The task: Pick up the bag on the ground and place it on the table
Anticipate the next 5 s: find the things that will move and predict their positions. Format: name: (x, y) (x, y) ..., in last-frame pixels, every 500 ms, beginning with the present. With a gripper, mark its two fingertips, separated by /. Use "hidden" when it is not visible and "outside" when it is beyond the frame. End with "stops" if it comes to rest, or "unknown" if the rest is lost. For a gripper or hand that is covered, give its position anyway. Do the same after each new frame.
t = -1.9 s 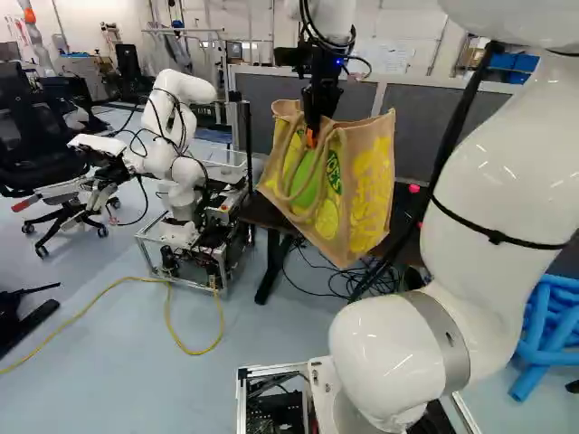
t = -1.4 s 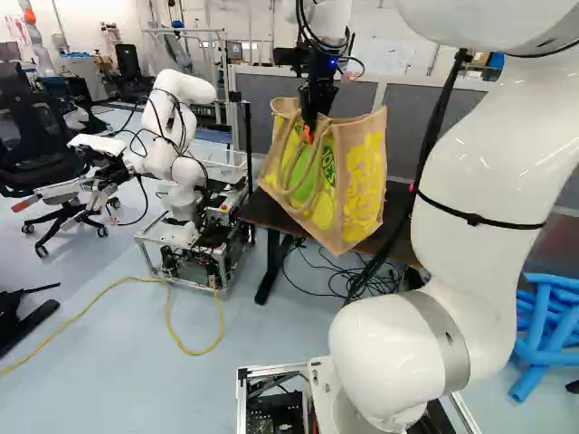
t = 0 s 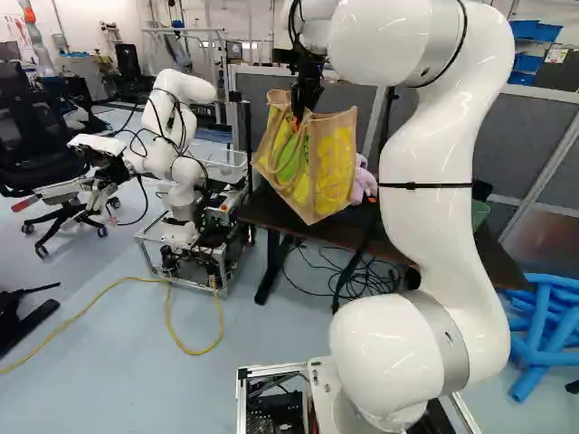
tan tote bag with yellow and green print: (308, 155) (302, 158) (307, 164) (309, 170) (308, 177) stops
robot's right gripper: (297, 131)/(299, 131) (293, 137)/(295, 137) (300, 144)/(301, 144) (303, 150)/(305, 150) (303, 153)/(304, 153) (297, 151)/(311, 152) (291, 146)/(319, 148) (294, 139)/(322, 140) (300, 132)/(328, 130) (301, 124)/(331, 123) (302, 123)/(332, 121)

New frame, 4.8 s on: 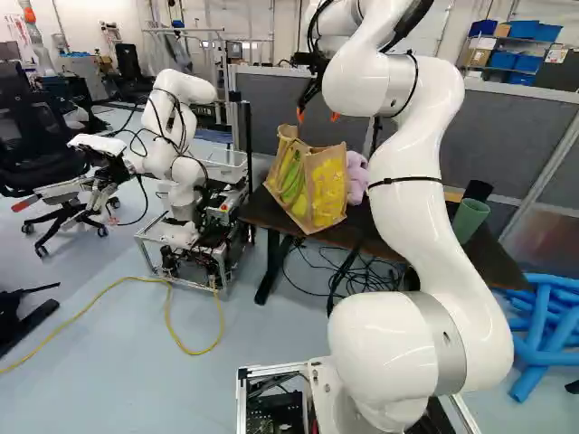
tan tote bag with yellow and green print: (308, 181) (307, 180) (305, 176) (302, 169) (299, 162) (297, 155) (296, 152) stops

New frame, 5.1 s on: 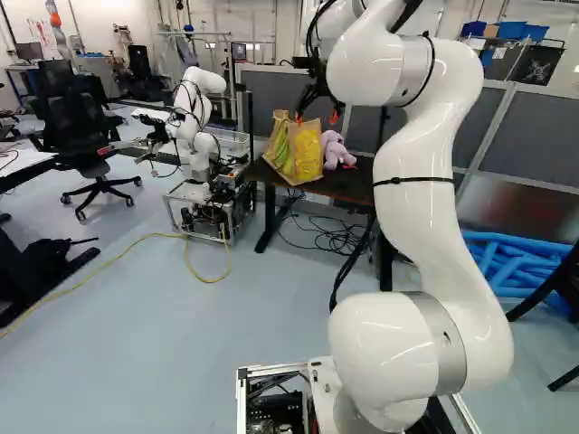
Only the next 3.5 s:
robot's right gripper: (300, 126)/(330, 124) (299, 130)/(329, 128) (297, 137)/(328, 134) (297, 145)/(328, 142) (296, 156)/(329, 153) (297, 168)/(331, 165) (297, 178)/(334, 176) (298, 187)/(336, 185)

